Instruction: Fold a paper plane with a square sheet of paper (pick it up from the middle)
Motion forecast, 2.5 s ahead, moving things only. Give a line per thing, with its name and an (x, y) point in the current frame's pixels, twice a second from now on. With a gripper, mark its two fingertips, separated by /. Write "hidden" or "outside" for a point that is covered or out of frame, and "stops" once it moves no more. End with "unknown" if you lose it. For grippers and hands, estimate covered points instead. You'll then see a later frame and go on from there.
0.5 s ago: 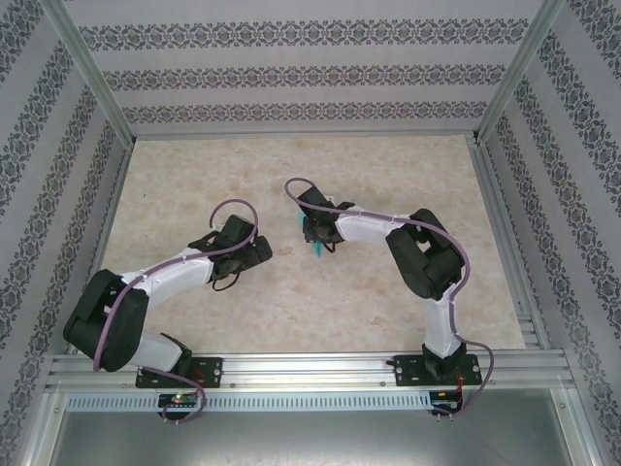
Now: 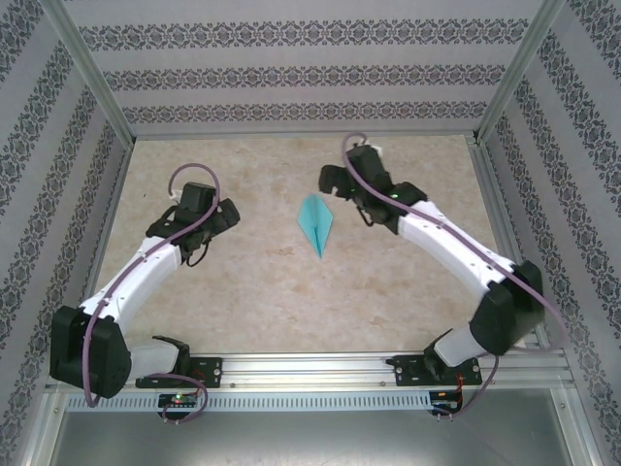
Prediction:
robot's left gripper: (197, 230)/(228, 213) (151, 241)/(185, 224) (158, 235)/(193, 226) (172, 220)/(207, 217) (181, 219)/(214, 218) (185, 211)/(218, 213)
robot's right gripper: (328, 177)/(362, 184) (430, 209)/(464, 223) (425, 207)/(460, 216) (417, 202)/(451, 208) stops

